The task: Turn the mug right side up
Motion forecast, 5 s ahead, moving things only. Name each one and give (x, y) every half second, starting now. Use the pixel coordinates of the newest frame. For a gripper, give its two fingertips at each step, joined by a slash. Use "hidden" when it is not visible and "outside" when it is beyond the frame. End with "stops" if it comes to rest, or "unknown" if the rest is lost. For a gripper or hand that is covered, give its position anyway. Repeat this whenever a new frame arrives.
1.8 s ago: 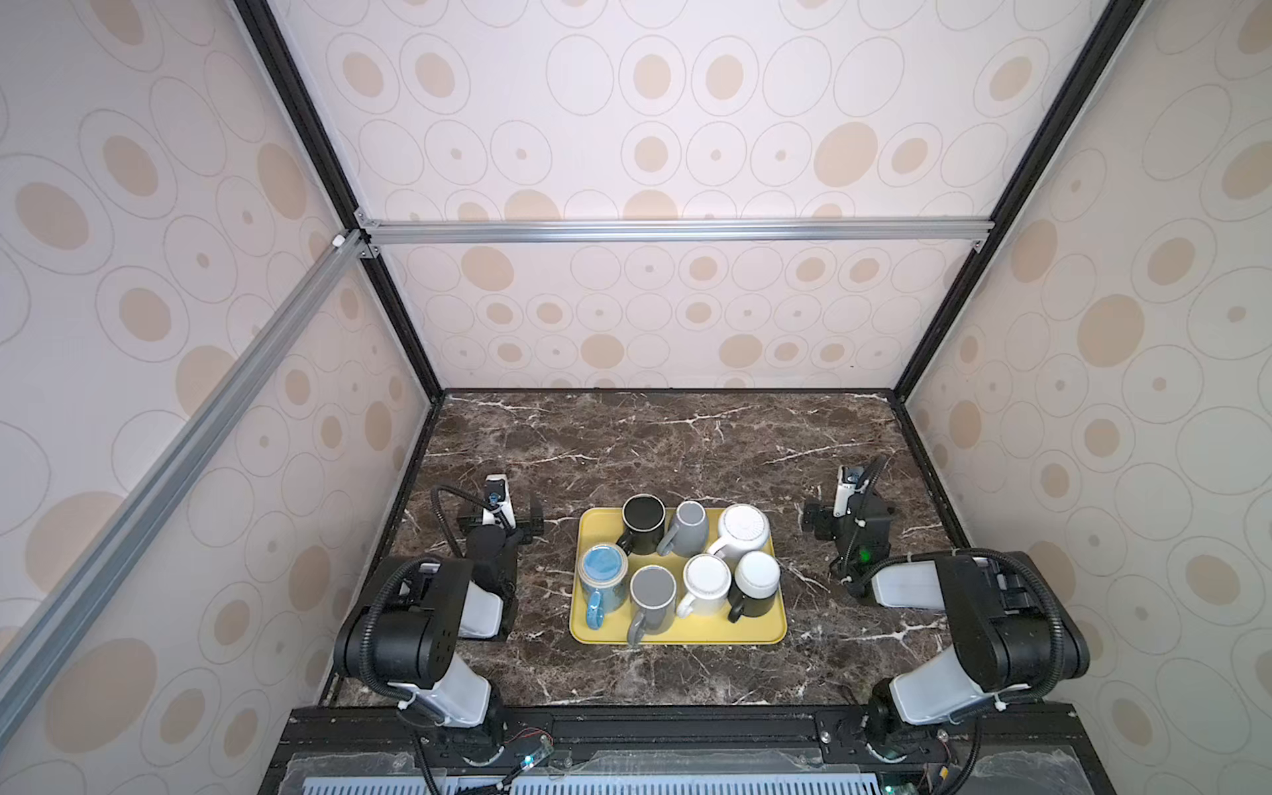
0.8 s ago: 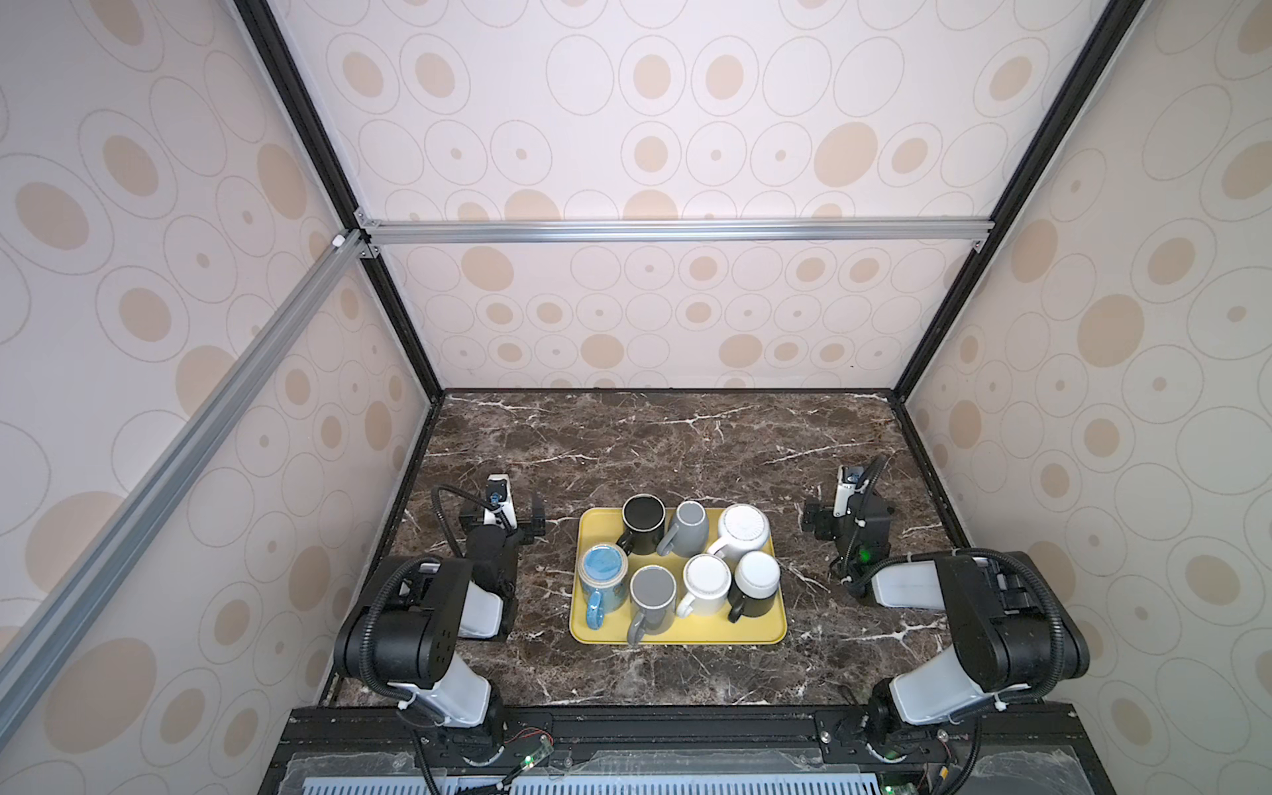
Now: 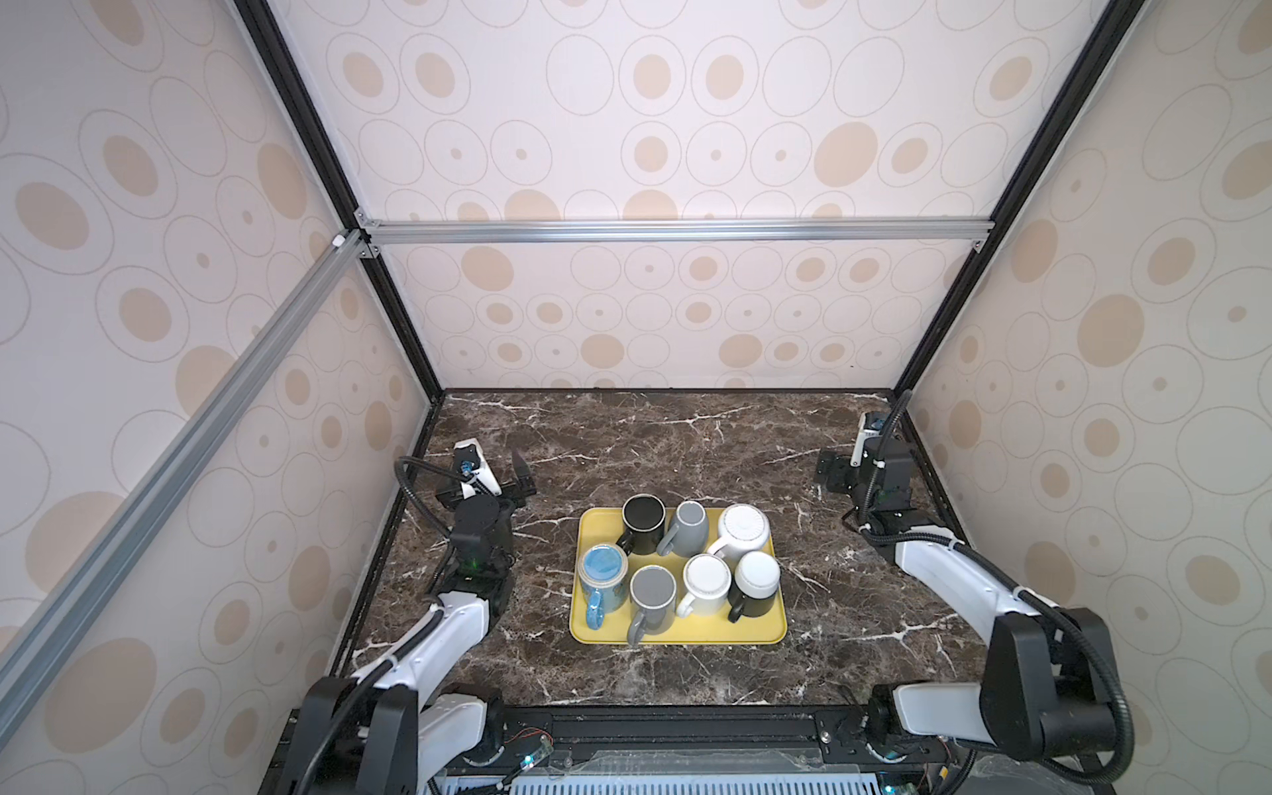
blue butterfly mug: (602, 580) (602, 580) (602, 580) (602, 580) (602, 580) (602, 580) (602, 580) (602, 580) (602, 580) (602, 576) (604, 535)
robot's left gripper: (462, 463)/(515, 448) (532, 486)/(584, 480) (570, 555)/(613, 555) (571, 597)/(602, 597) (582, 604)/(607, 604) (587, 610)/(609, 611) (589, 609)/(610, 612) (591, 604)/(609, 607) (592, 601)/(602, 603) (586, 598)/(595, 600) (585, 577)/(595, 579)
robot's right gripper: (824, 451)/(873, 457) (775, 495)/(814, 494) (773, 518)/(808, 521) (764, 522)/(798, 524) (764, 529)/(798, 532) (763, 532)/(797, 534) (764, 534)/(797, 536) (766, 541)/(799, 544) (769, 539)/(802, 542) (768, 539)/(800, 542) (761, 533)/(790, 535)

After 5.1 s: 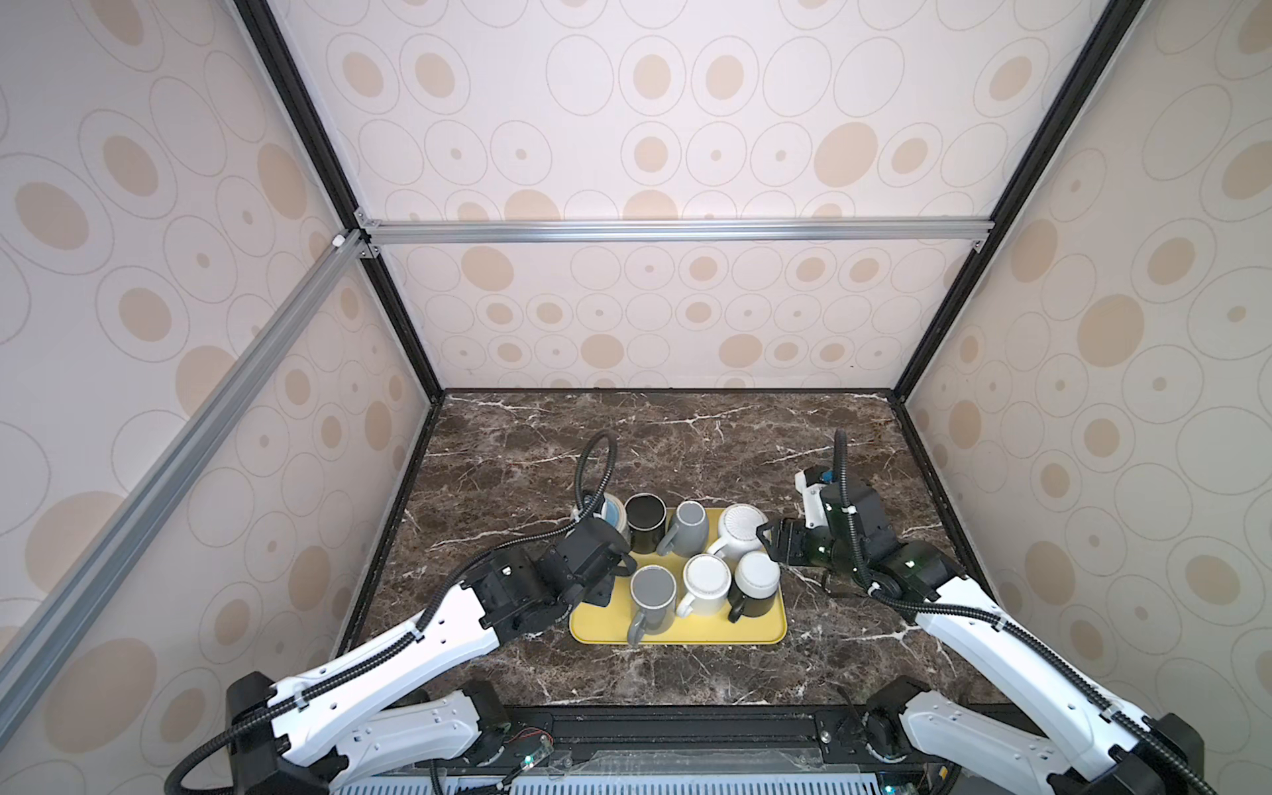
blue butterfly mug: (604, 527) (643, 447) (679, 434) (693, 430) (699, 429) (709, 432) (713, 430) (711, 433) (733, 419) (769, 406) (790, 417)
robot's left gripper: (590, 560)/(600, 562) (632, 478)/(641, 479) (677, 466)/(683, 467) (690, 462)/(694, 463) (696, 464)/(699, 464) (707, 466)/(709, 466) (709, 464)/(711, 465) (696, 463)/(707, 463) (597, 453)/(638, 449) (581, 469)/(628, 466) (586, 475)/(632, 473)
robot's right gripper: (759, 531)/(787, 533) (739, 504)/(755, 500) (741, 486)/(744, 478) (735, 486)/(734, 480) (728, 482)/(728, 479) (720, 470)/(718, 469) (719, 466)/(717, 465) (716, 468)/(716, 468) (736, 449)/(741, 450) (772, 430)/(781, 430) (786, 439)/(794, 440)

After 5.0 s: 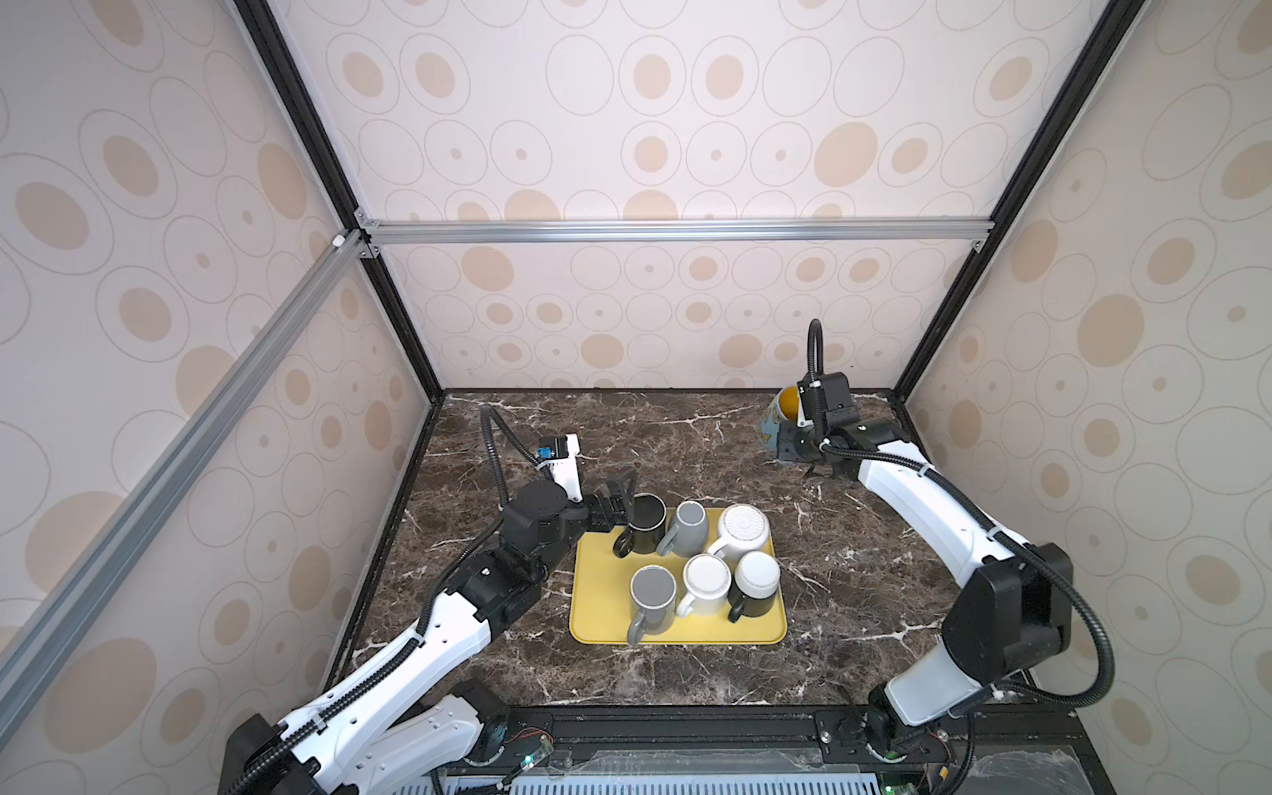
blue butterfly mug: (791, 417) (794, 424) (806, 438) (815, 445) (818, 449) stops
robot's left gripper: (586, 475)/(633, 473) (591, 477)/(637, 475) (594, 481)/(639, 480) (599, 490)/(643, 490) (602, 491)/(645, 492) (601, 496)/(644, 496) (600, 501)/(643, 501) (594, 503)/(639, 503) (570, 507)/(620, 503) (578, 528)/(625, 530) (607, 567)/(646, 576)
robot's right gripper: (786, 441)/(795, 441) (790, 445)/(798, 446) (798, 454)/(806, 453) (816, 462)/(824, 462) (820, 466)/(828, 466) (819, 469)/(827, 469) (818, 473)/(829, 474) (825, 459)/(850, 462) (758, 466)/(806, 462) (740, 511)/(781, 503) (725, 549)/(756, 541)

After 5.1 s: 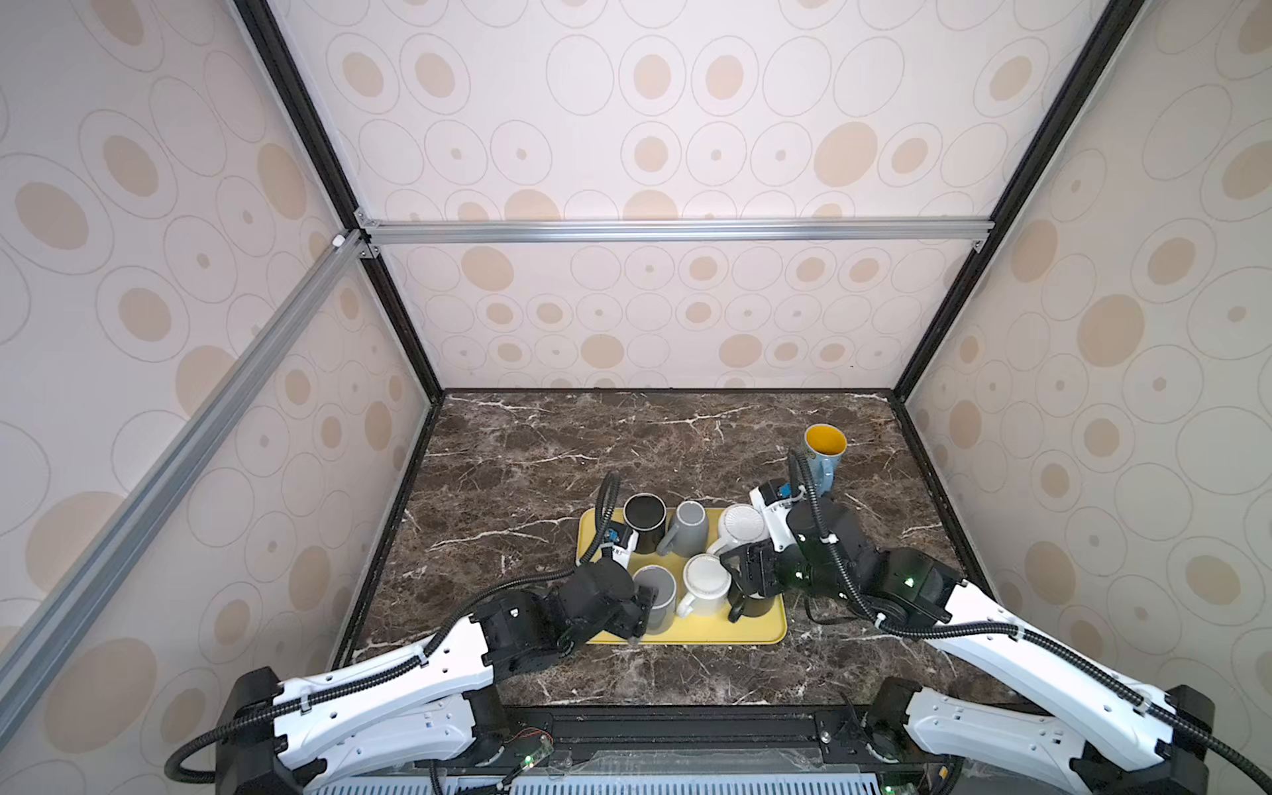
large gray mug: (652, 600) (652, 600) (652, 600) (652, 600) (652, 600) (652, 600) (652, 600) (650, 599) (647, 596) (644, 592) (642, 568)
robot's left gripper: (617, 581)/(656, 594) (619, 600)/(653, 611) (623, 615)/(654, 627) (633, 614)/(660, 626) (633, 620)/(658, 629) (634, 620)/(653, 628) (632, 619)/(646, 624) (631, 619)/(638, 622) (630, 619)/(635, 621) (630, 619)/(636, 621) (626, 598)/(633, 600)

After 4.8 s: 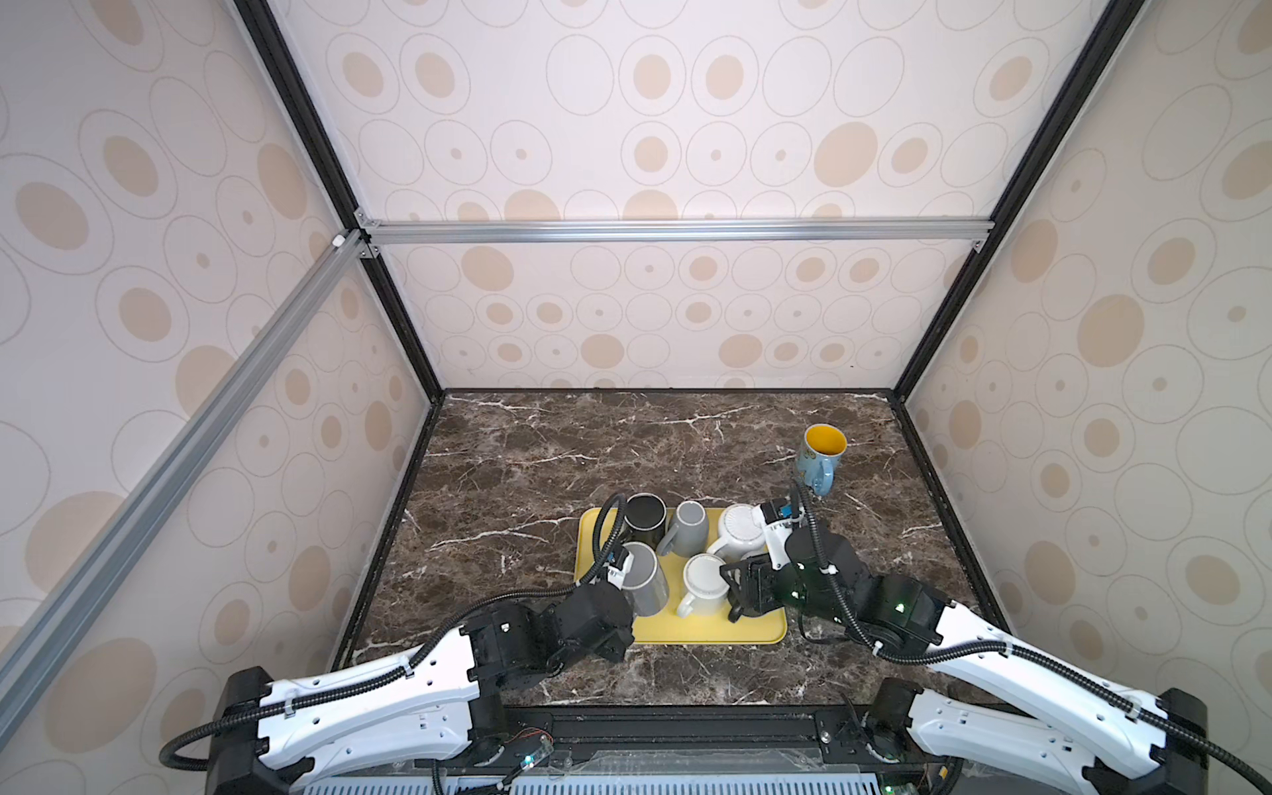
large gray mug: (638, 582) (650, 541) (640, 485) (657, 482) (675, 478) (684, 473) stops
robot's left gripper: (625, 609)/(631, 611) (638, 570)/(644, 572) (639, 517)/(644, 518) (648, 506)/(651, 507) (671, 508)/(673, 509) (681, 506)/(682, 507) (683, 507)/(684, 507) (683, 506)/(683, 506) (685, 506)/(685, 506) (688, 507)/(688, 507) (676, 505)/(683, 508)
robot's right gripper: (723, 569)/(747, 562) (721, 550)/(743, 543) (710, 551)/(728, 541) (698, 551)/(709, 539) (705, 522)/(708, 520) (702, 517)/(702, 516) (697, 508)/(696, 508) stops

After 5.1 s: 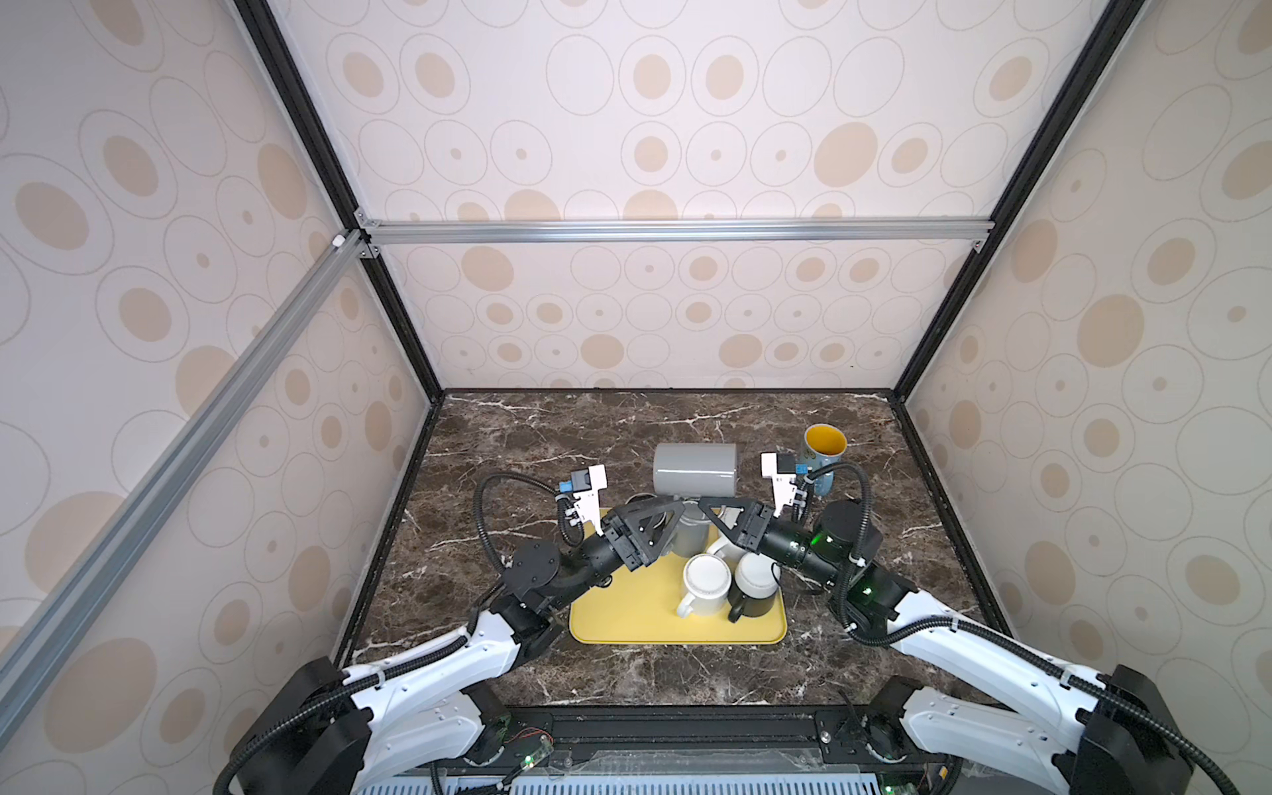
large gray mug: (694, 473) (719, 447) (758, 433) (781, 437) (777, 445) (775, 450) stops
robot's left gripper: (668, 502)/(679, 505) (627, 488)/(660, 491) (610, 490)/(650, 493) (612, 494)/(653, 497) (612, 496)/(654, 498) (615, 498)/(656, 499) stops
robot's right gripper: (701, 504)/(702, 504) (723, 474)/(727, 474) (761, 458)/(767, 458) (777, 455)/(783, 456) (776, 466)/(782, 466) (775, 468)/(780, 468) (775, 472)/(780, 472) (777, 473)/(783, 473) (780, 475)/(785, 475) (780, 475)/(785, 474) (774, 465)/(801, 465)

